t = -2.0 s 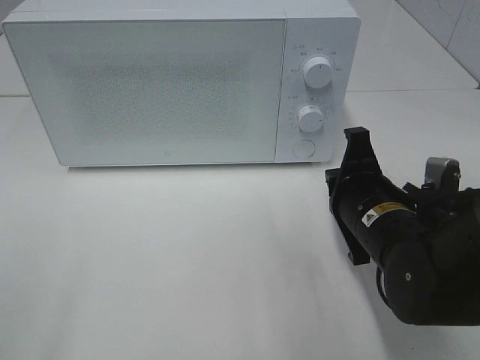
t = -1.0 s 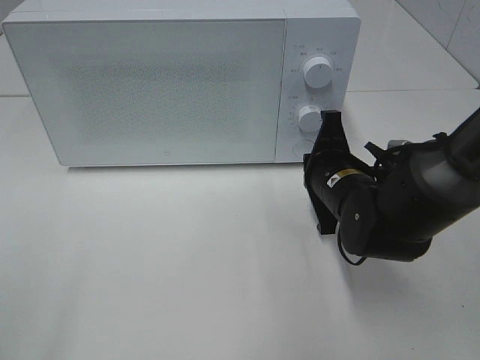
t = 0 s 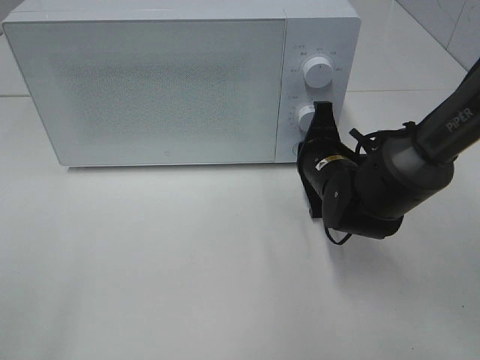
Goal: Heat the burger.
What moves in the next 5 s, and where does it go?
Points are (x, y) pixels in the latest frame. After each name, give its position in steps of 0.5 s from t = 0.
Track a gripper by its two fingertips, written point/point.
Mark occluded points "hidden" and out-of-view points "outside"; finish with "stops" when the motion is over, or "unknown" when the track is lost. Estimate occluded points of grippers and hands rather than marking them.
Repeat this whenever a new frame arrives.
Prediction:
white microwave door: (154, 93) (154, 93) (154, 93) (150, 105) (121, 136) (76, 168) (45, 183) stops
right gripper: (305, 146)/(305, 152) (305, 146)/(305, 151) (303, 143)/(303, 149) (302, 144)/(302, 150) (302, 144)/(302, 150) (303, 143)/(303, 149) (316, 133)/(316, 139) (307, 149)/(310, 155) (306, 165)/(311, 168) (302, 173)/(308, 173) (294, 173)/(297, 171)

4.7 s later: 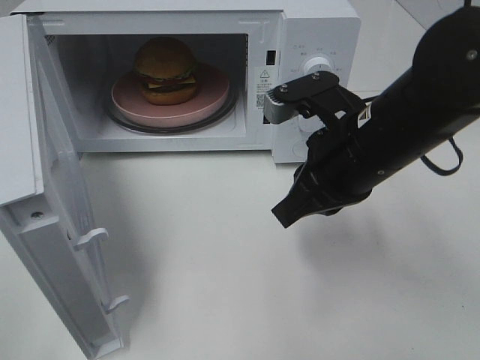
pink plate: (170, 94) (170, 94) (170, 94) (170, 94) (170, 94) (170, 94) (170, 94) (170, 94) (170, 94) (175, 98) (184, 101)
burger: (166, 71) (166, 71) (166, 71) (166, 71) (166, 71) (166, 71) (166, 71) (166, 71) (166, 71) (169, 74) (178, 77)
right gripper: (298, 175)/(304, 174) (291, 172)/(293, 168) (284, 168)/(282, 163) (273, 163)/(268, 154) (256, 170)/(252, 133) (225, 158)/(225, 116) (204, 152)/(205, 110) (185, 149)/(188, 107) (178, 156)/(182, 110) (181, 130)/(182, 121) (189, 133)/(190, 124)

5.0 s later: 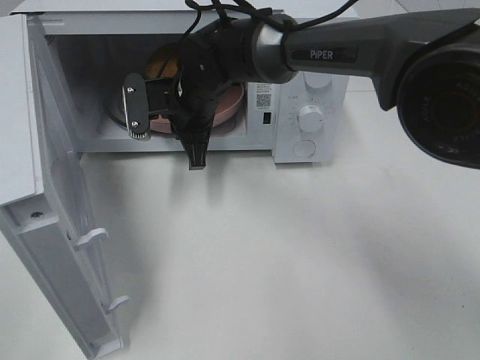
pink plate: (184, 101) (181, 108) (175, 112) (185, 126) (189, 141) (199, 157) (247, 163) (294, 169) (350, 166) (418, 161) (470, 160)
burger: (178, 77) (176, 85) (171, 88) (176, 100) (177, 113) (188, 126) (235, 127) (281, 129) (340, 122) (412, 120) (468, 128)
right gripper: (189, 133)/(190, 124) (188, 141)/(189, 133) (189, 151)/(187, 143) (209, 166)/(206, 157) (221, 184)/(217, 175) (241, 206)/(238, 195) (297, 211)/(293, 200) (353, 217)/(348, 204) (414, 212)/(410, 200) (470, 206)/(469, 193) outside

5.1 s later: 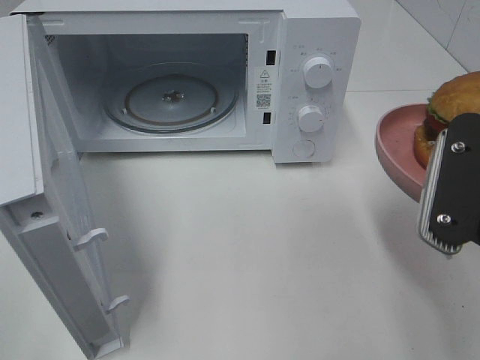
pink plate: (478, 160) (478, 193) (478, 213) (478, 232) (478, 242) (478, 249) (478, 254) (478, 258) stops
burger: (478, 130) (478, 169) hidden hidden hidden hidden hidden hidden hidden hidden hidden
right gripper: outside (478, 241)/(478, 227) (478, 251)/(478, 237) (478, 261)/(478, 248) (474, 264)/(478, 252) (470, 265)/(475, 254) (461, 275)/(475, 252) (448, 290)/(476, 246) (427, 294)/(465, 238) (435, 272)/(465, 229) (465, 286)/(478, 244)

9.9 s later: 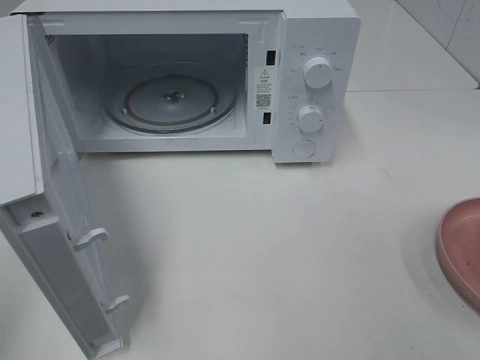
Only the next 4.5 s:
white microwave door: (45, 183) (45, 183) (45, 183) (46, 183) (77, 168) (127, 139) (137, 122) (148, 104) (153, 96) (154, 94)
left gripper: outside outside outside outside outside (79, 175)/(84, 185) (125, 132)/(132, 137) (171, 88)/(179, 90) (211, 68)/(219, 68) (240, 66)/(249, 67)

